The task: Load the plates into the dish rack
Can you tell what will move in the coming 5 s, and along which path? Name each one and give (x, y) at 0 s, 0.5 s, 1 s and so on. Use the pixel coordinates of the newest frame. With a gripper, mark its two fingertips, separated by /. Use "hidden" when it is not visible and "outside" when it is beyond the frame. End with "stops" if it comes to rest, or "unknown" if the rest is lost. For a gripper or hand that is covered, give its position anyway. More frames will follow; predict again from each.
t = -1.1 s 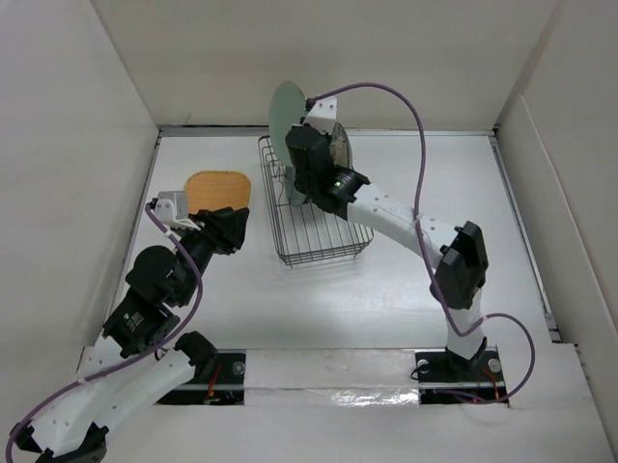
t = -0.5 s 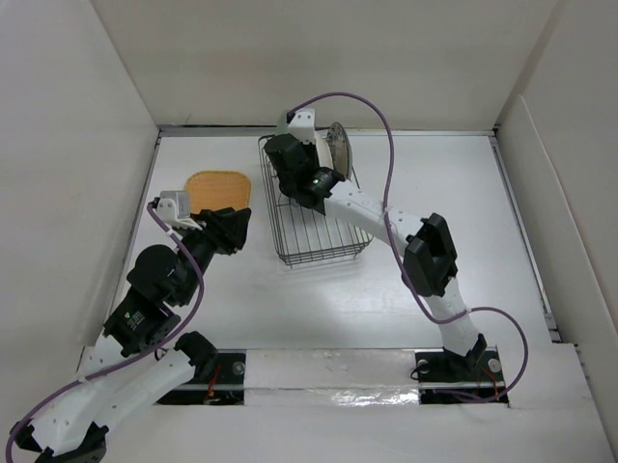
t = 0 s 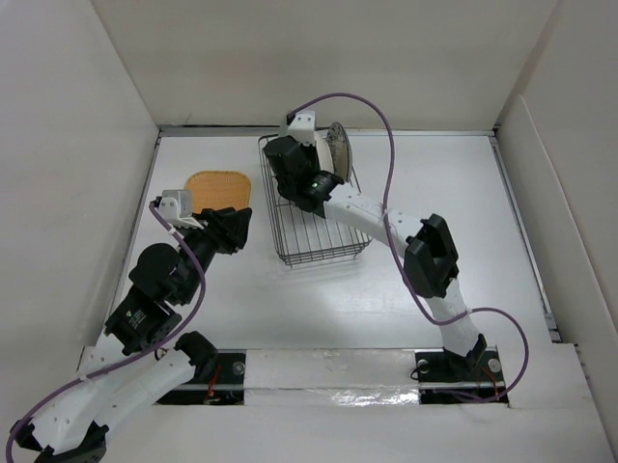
pale green round plate: (288, 152) (288, 155) (289, 159) (288, 164) (289, 170) stops
orange woven square plate: (216, 199) (216, 199) (216, 199) (216, 199) (216, 199) (216, 199) (216, 199) (216, 199) (213, 194) (205, 181) (220, 167)
robot's left gripper: (235, 207)/(250, 207) (232, 206)/(247, 206) (231, 205)/(246, 205) (234, 205)/(249, 204) (237, 199)/(253, 193) (188, 222)/(197, 202) (194, 241)/(198, 223) (195, 230)/(197, 213) (195, 216)/(195, 212) (177, 190)/(178, 187) (187, 175)/(189, 172)
robot's right gripper: (307, 148)/(308, 148) (307, 148)/(308, 148) (310, 151)/(310, 151) (302, 157)/(304, 157) (279, 156)/(292, 156) (329, 158)/(329, 158) (340, 194)/(342, 194) (341, 189)/(344, 189) (354, 180)/(356, 180) (322, 185)/(343, 181) (294, 186)/(318, 177)

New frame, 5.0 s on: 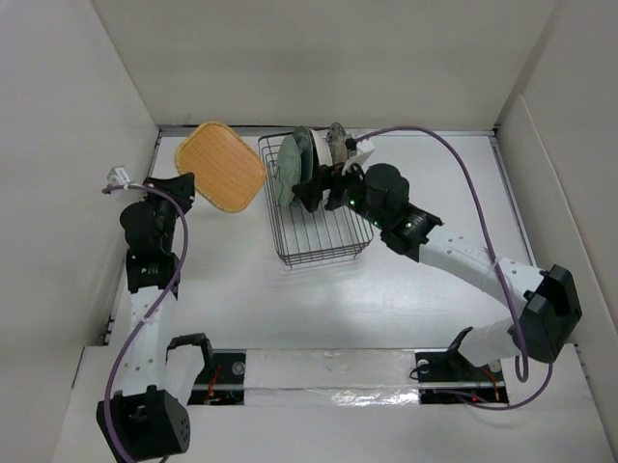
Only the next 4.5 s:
orange woven square plate: (220, 167) (277, 179) (282, 190) (289, 195) (304, 125) (287, 158) (284, 166) (279, 171) stops
robot's left gripper: (187, 175)/(189, 172) (234, 176)/(236, 175) (239, 178)/(241, 177) (226, 175)/(246, 164) (246, 181)/(248, 181) (235, 195)/(242, 195) (229, 196)/(239, 195) (232, 197)/(241, 196) (232, 196)/(245, 195) (222, 196)/(245, 193)
robot's right gripper: (294, 185)/(318, 177) (304, 173)/(325, 163) (306, 187)/(306, 187) (309, 181)/(310, 181) (318, 116)/(320, 116) (291, 139)/(294, 139) (293, 143)/(295, 143) (287, 154)/(289, 154) (268, 153)/(292, 148) (293, 132)/(329, 129)

